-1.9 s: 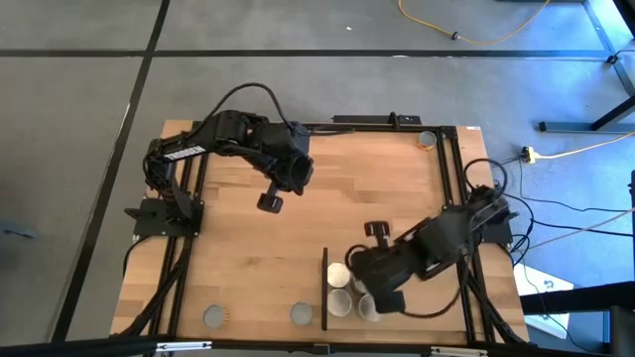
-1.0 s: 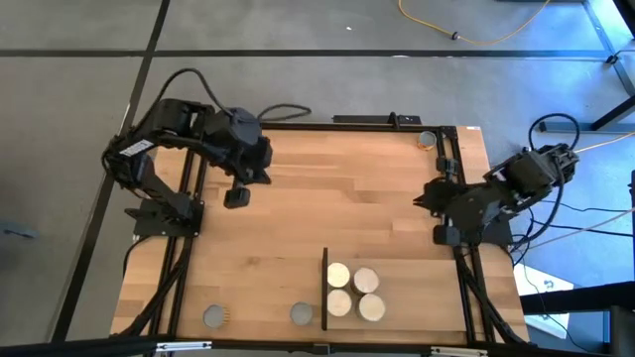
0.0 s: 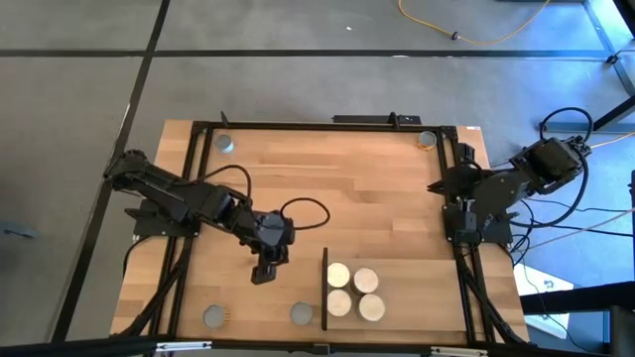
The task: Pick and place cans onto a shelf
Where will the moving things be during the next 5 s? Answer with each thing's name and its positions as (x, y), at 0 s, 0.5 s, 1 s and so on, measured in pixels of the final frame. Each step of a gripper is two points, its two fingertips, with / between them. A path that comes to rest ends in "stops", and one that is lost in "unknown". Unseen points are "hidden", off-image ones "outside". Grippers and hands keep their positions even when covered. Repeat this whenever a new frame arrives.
robot's left gripper: (288, 262)/(288, 262) (289, 265)/(289, 269) (290, 286)/(290, 291) (306, 297)/(306, 301) (297, 304)/(297, 309) (299, 300)/(299, 305) (299, 299)/(300, 304) (298, 299)/(299, 304) (297, 301)/(298, 305) (297, 305)/(297, 308) (294, 300)/(294, 300)

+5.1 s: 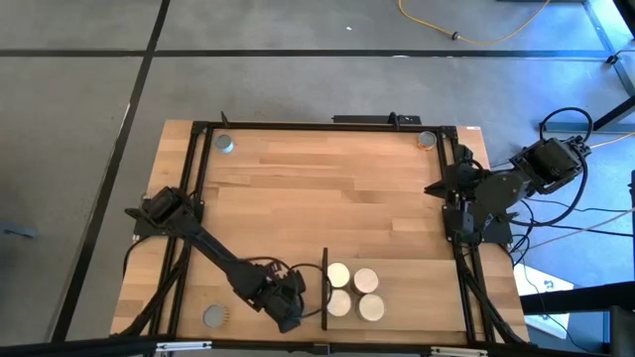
red can with gray lid: (296, 306) (294, 262) (316, 207) (339, 190) (338, 196) (337, 202) stops
robot's left gripper: (293, 298)/(293, 298) (279, 253)/(279, 253) (312, 195)/(312, 195) (331, 181)/(331, 181) (330, 192)/(331, 193) (333, 191)/(335, 193) (331, 182)/(332, 184) (311, 163)/(312, 165) (299, 158)/(300, 160) stops
robot's right gripper: (424, 193)/(425, 191) (424, 193)/(425, 190) (424, 193)/(424, 190) (423, 188)/(423, 186) (423, 188)/(423, 186) (423, 188)/(423, 186) (405, 182)/(406, 180) (378, 172)/(379, 171) (352, 180)/(356, 177) (348, 191)/(351, 187) (341, 191)/(343, 188)

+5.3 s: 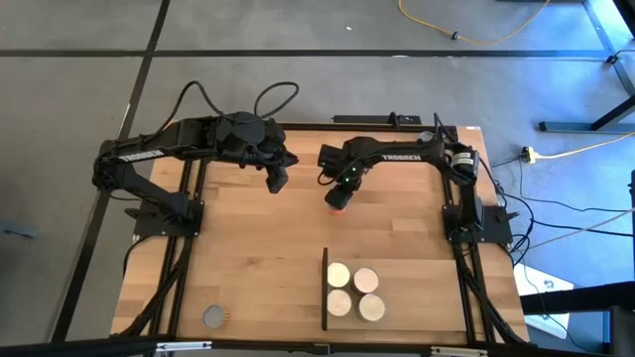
red can with gray lid: (337, 203) (338, 202) (339, 201) (339, 200) (372, 220) (409, 250) (428, 297) (407, 310) (400, 313) stops
robot's left gripper: (297, 158)/(298, 160) (297, 153)/(298, 155) (297, 152)/(298, 155) (294, 161)/(295, 164) (293, 170)/(294, 172) (293, 165)/(294, 167) (292, 161)/(293, 163) (292, 162)/(293, 164) (292, 162)/(293, 164) (292, 162)/(293, 165) (262, 204)/(262, 206)
robot's right gripper: (343, 198)/(345, 195) (340, 201)/(342, 197) (343, 196)/(343, 196) (347, 194)/(347, 194) (358, 201)/(358, 201) (421, 242)/(421, 241) (429, 286)/(429, 286) (402, 302)/(402, 301) (397, 304)/(397, 303) (400, 308)/(400, 305) (396, 286)/(396, 282)

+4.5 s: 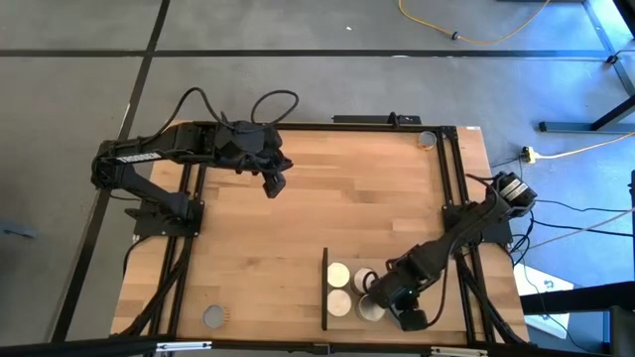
robot's left gripper: (292, 162)/(293, 165) (262, 204)/(262, 206) (225, 255)/(224, 258) (212, 274)/(212, 274) (213, 274)/(213, 279) (216, 297)/(214, 302) (215, 301)/(213, 305) (217, 301)/(216, 306) stops
robot's right gripper: (400, 308)/(400, 305) (396, 286)/(396, 282) (390, 261)/(390, 257) (385, 251)/(385, 246) stops

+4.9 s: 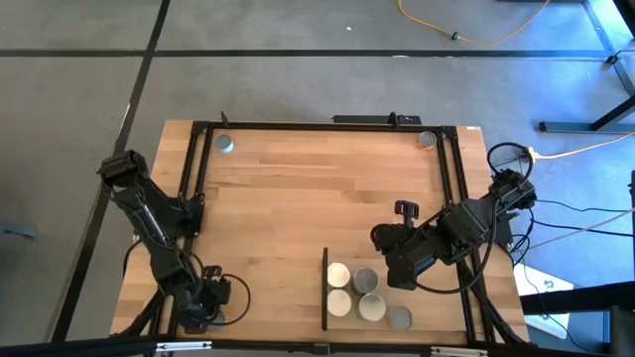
tan can with gray lid: (216, 317) (223, 306) (237, 285) (286, 220) (315, 203) (323, 209) (326, 214) stops
robot's left gripper: (219, 304)/(218, 309) (220, 304)/(220, 304) (238, 275)/(238, 275) (289, 211)/(289, 211) (314, 192)/(314, 192) (325, 204)/(325, 204) (332, 196)/(333, 198) (323, 178)/(324, 181) (288, 165)/(290, 168) (265, 168)/(266, 171) (255, 170)/(257, 173)
robot's right gripper: (383, 247)/(383, 243) (383, 247)/(383, 243) (383, 247)/(383, 243) (400, 231)/(400, 226) (408, 196)/(409, 192) (407, 192)/(408, 188) (407, 193)/(408, 189) (396, 192)/(397, 188) (363, 185)/(364, 182) (341, 200)/(342, 197) (329, 204)/(328, 201)

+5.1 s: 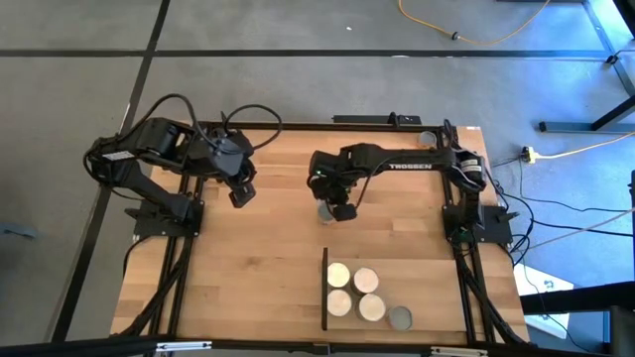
tan can with gray lid: (326, 214) (326, 214) (326, 214) (326, 214) (326, 214) (326, 214) (325, 211) (330, 205) (342, 203) (374, 214) (400, 238)
robot's right gripper: (328, 203)/(327, 200) (325, 199)/(324, 199) (327, 203)/(326, 198) (325, 202)/(325, 197) (326, 205)/(325, 200) (326, 208)/(325, 203) (327, 203)/(327, 202) (326, 199)/(326, 199) (344, 194)/(344, 193) (375, 196)/(375, 195) (414, 228)/(414, 228)

